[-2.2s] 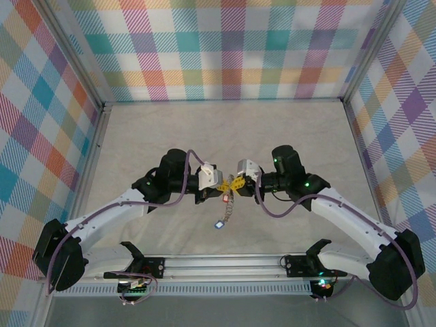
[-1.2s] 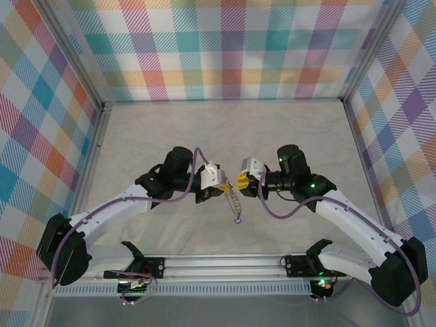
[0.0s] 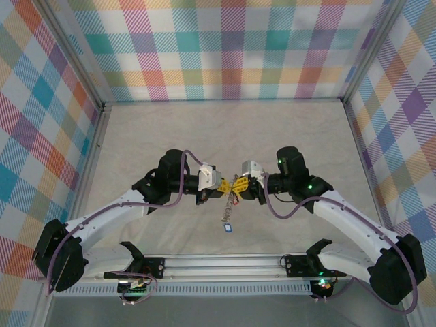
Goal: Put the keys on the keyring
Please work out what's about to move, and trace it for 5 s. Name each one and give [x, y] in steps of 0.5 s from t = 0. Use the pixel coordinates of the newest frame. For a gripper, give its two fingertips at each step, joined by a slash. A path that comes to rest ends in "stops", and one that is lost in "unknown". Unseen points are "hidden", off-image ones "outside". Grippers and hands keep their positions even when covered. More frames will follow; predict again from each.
key with blue tag: [228, 228] [243, 225] [230, 224] [227, 226] [226, 229] [228, 228] [229, 227] [233, 226] [231, 225] [226, 225] [228, 227]
key with red tag: [235, 200] [223, 200] [229, 195] [235, 201] [233, 200] [231, 198] [232, 197] [229, 196] [229, 196] stops
robot's right gripper: [233, 190]/[233, 188] [234, 188]/[234, 188] [234, 190]/[234, 189] [234, 191]/[234, 191] [234, 192]/[234, 189] [237, 194]/[237, 189] [232, 192]/[232, 187] [237, 198]/[238, 189] [230, 199]/[231, 190] [233, 192]/[233, 189] [237, 191]/[237, 190]

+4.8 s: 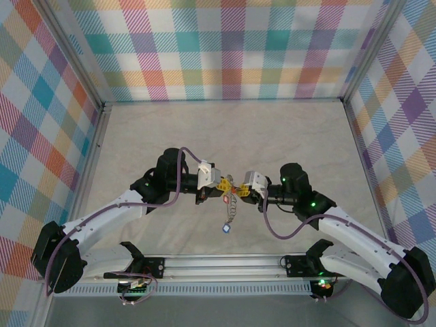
large metal keyring plate: [231, 198] [231, 198] [233, 196] [240, 191] [247, 181] [222, 182] [206, 186] [206, 187] [213, 184] [220, 180] [227, 177]
key with blue tag: [226, 228] [230, 226] [233, 223] [239, 217] [252, 204] [236, 204] [229, 199] [230, 195] [236, 189] [243, 180] [249, 173]
key with red tag: [225, 199] [228, 196] [234, 193] hidden [240, 189] [216, 186] [195, 190] [191, 195] [195, 187] [200, 173] [203, 161]
second key with red tag: [234, 190] [236, 184] hidden hidden hidden hidden hidden hidden hidden hidden [236, 168]
robot's left gripper: [230, 187]/[230, 188] [229, 188]/[229, 189] [230, 183]/[231, 190] [223, 179]/[226, 190] [188, 160]/[208, 175] [134, 166]/[159, 158] [125, 172]/[150, 163] [124, 175]/[150, 167] [125, 175]/[151, 168] [130, 173]/[156, 169] [135, 170]/[161, 170]
robot's right gripper: [236, 192]/[237, 192] [235, 186]/[235, 185] [238, 183]/[238, 182] [245, 173]/[245, 172] [253, 160]/[252, 160] [235, 156]/[235, 155] [201, 178]/[201, 177] [218, 182]/[218, 182] [237, 173]/[237, 173] [248, 173]/[248, 172] [262, 181]/[265, 173]

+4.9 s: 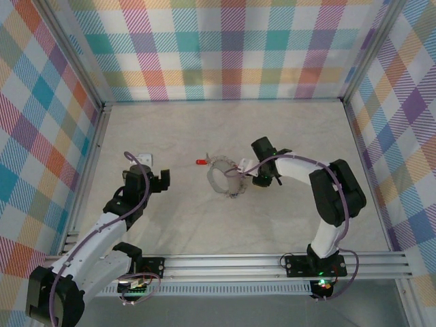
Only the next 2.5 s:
robot's left gripper: [136, 170]/[162, 170] [136, 169]/[162, 170] [143, 170]/[168, 173] [146, 162]/[169, 165] [142, 164]/[165, 163] [142, 164]/[164, 163]
robot's right gripper: [258, 181]/[260, 173] [276, 158]/[299, 145] [286, 171]/[309, 168] [284, 158]/[307, 156] [287, 155]/[310, 155] [287, 156]/[310, 156]

